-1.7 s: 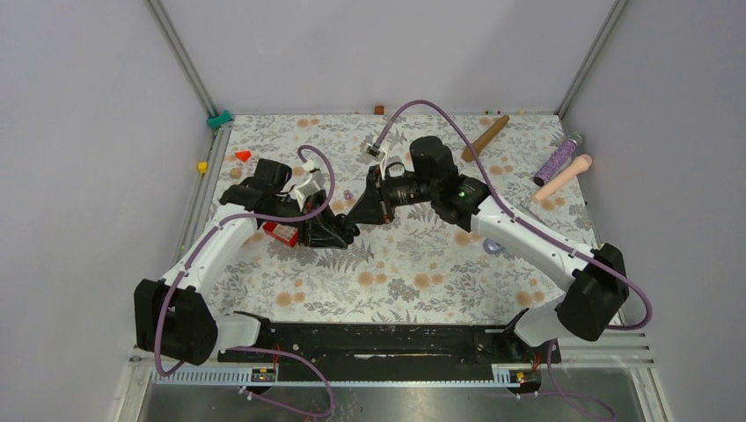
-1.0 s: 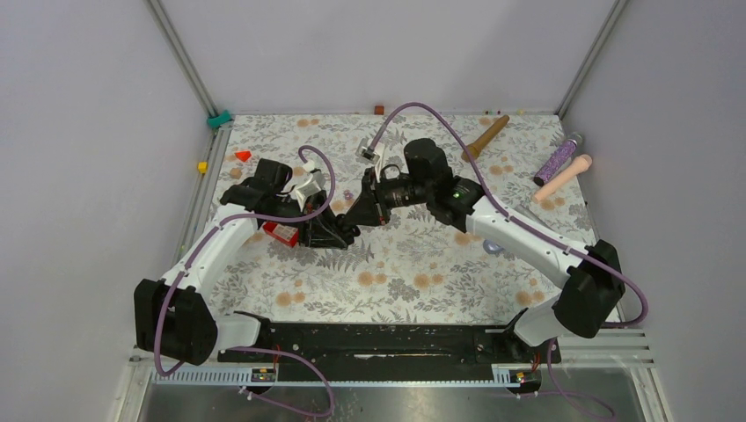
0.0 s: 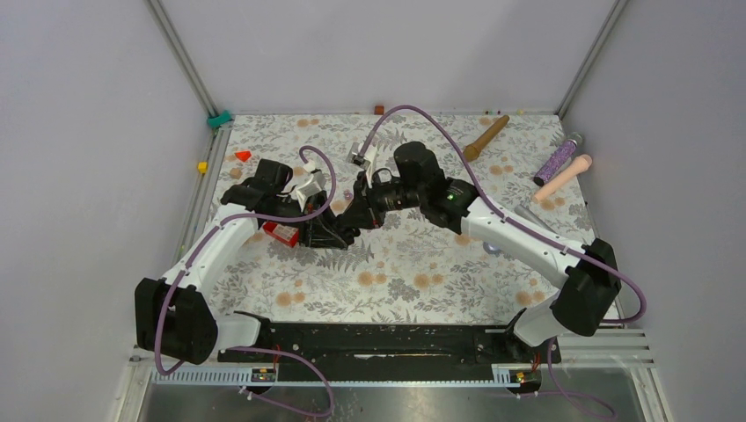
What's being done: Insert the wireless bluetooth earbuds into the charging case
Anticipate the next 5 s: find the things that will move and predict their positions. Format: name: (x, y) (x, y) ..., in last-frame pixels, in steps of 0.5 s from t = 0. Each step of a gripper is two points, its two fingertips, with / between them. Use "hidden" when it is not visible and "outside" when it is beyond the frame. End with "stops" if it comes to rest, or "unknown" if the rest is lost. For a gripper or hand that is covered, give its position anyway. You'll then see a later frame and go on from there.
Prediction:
robot's right gripper: (338, 223)/(339, 221) (337, 227)/(340, 219) (343, 224)/(344, 219) (348, 213)/(349, 212) (355, 211)/(355, 210) (352, 217)/(353, 216) (351, 222)/(351, 221) (350, 224)/(351, 224) (350, 227)/(350, 227) (357, 236)/(363, 210) (421, 194)/(446, 160)

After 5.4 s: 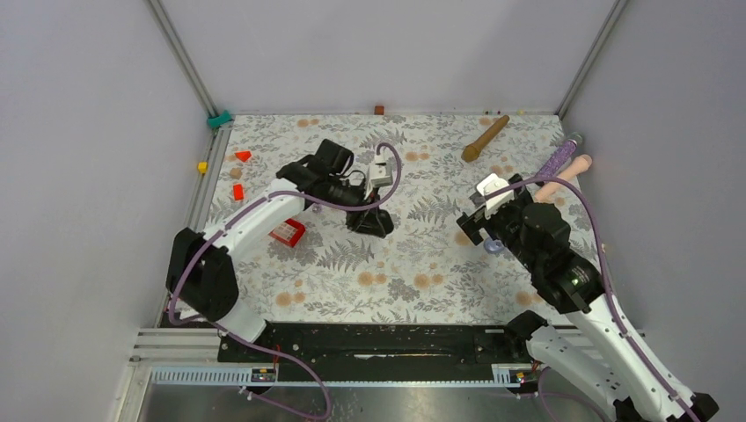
black charging case: (385, 223) (377, 178) (326, 165) (327, 172) stops
robot's left gripper: (385, 228)/(385, 233) (375, 183)/(379, 185) (327, 171)/(332, 169) (329, 183)/(333, 180) (326, 185)/(334, 180) (316, 181)/(336, 169) (302, 139)/(324, 143) (297, 196)/(319, 208) stops
robot's right gripper: (464, 210)/(496, 185) (474, 206)/(508, 187) (477, 204)/(512, 185) (479, 204)/(515, 186) (479, 204)/(515, 186) (479, 204)/(515, 186) (491, 217)/(520, 195) (502, 240)/(526, 218) (502, 257)/(517, 231) (501, 249)/(508, 220) (492, 249)/(493, 229)

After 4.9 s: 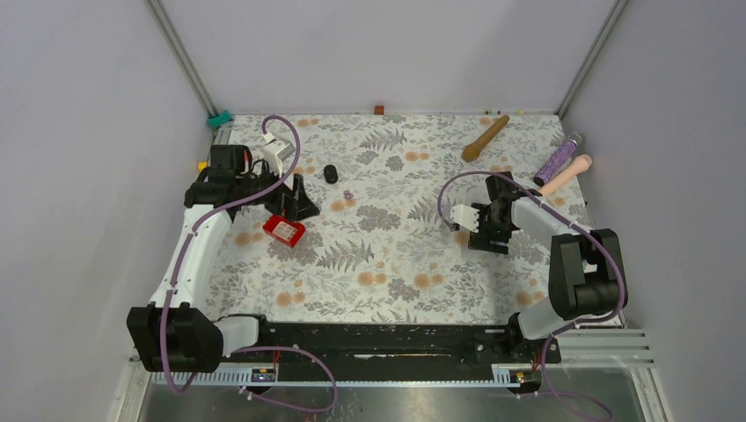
lavender charging case: hidden hidden (443, 231) (443, 231) (443, 231) (443, 231) (442, 233) hidden (424, 204) (420, 210) (415, 212)
robot's left gripper: (298, 198)/(319, 210) (299, 198)/(319, 210) (299, 199)/(319, 210) (299, 199)/(320, 211) (299, 200)/(320, 211) (299, 200)/(320, 211) (299, 200)/(320, 211) (304, 200)/(323, 210) (353, 189)/(367, 203) (392, 202)/(399, 216) (407, 208)/(414, 220)
robot's right gripper: (494, 250)/(495, 226) (484, 239)/(488, 225) (439, 234)/(445, 222) (431, 241)/(444, 221) (436, 237)/(452, 220) (436, 241)/(449, 225) (436, 240)/(446, 230) (435, 238)/(443, 230) (432, 214)/(440, 202) (422, 218)/(430, 204) (412, 224)/(421, 209)

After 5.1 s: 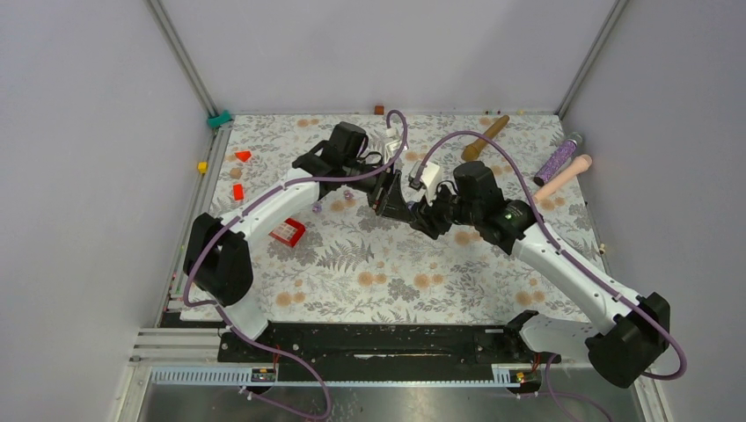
lavender charging case: (415, 212) (415, 212) (415, 212) (406, 221) (386, 234) (390, 240) (391, 243) (391, 241) (394, 219) stops
robot's left gripper: (408, 209)/(414, 220) (410, 211)/(414, 217) (412, 214)/(414, 217) (403, 220)/(404, 225) (383, 231)/(381, 239) (388, 238)/(386, 246) (390, 241)/(388, 249) (393, 232)/(385, 261) (395, 231)/(390, 256) (398, 231)/(397, 246) (399, 229)/(397, 246)
robot's right gripper: (411, 224)/(420, 209) (411, 224)/(420, 209) (412, 225)/(420, 210) (410, 237)/(424, 204) (399, 252)/(402, 223) (391, 254)/(394, 232) (392, 252)/(393, 239) (394, 251)/(394, 242) (396, 224)/(399, 214) stops

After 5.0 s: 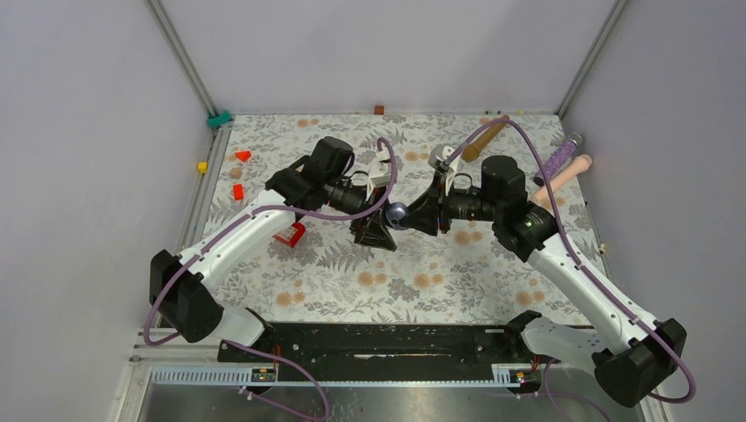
lavender charging case: (396, 215) (396, 221) (396, 224) (396, 225) (395, 229) (394, 231) (394, 230) stops
robot's right gripper: (400, 220)/(403, 212) (398, 229)/(401, 221) (399, 229)/(401, 221) (399, 230)/(400, 222) (405, 226)/(409, 211) (405, 226)/(410, 208) (400, 230)/(405, 213) (400, 232)/(405, 213) (400, 228)/(406, 210) (397, 227)/(403, 209) (403, 218)/(413, 199)

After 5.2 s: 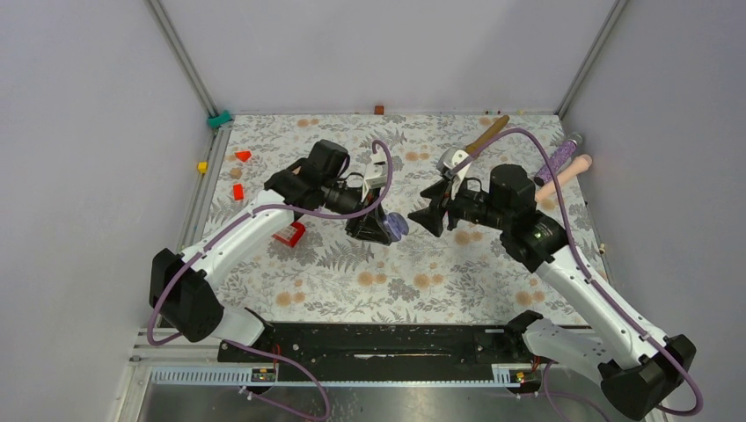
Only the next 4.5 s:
robot's right gripper: (408, 214)/(420, 193) (401, 228)/(409, 206) (395, 225)/(403, 205) (406, 208)/(421, 189) (408, 217)/(420, 193) (396, 227)/(404, 206) (399, 217)/(412, 194) (392, 235)/(396, 212) (388, 238)/(395, 214) (392, 237)/(401, 211)

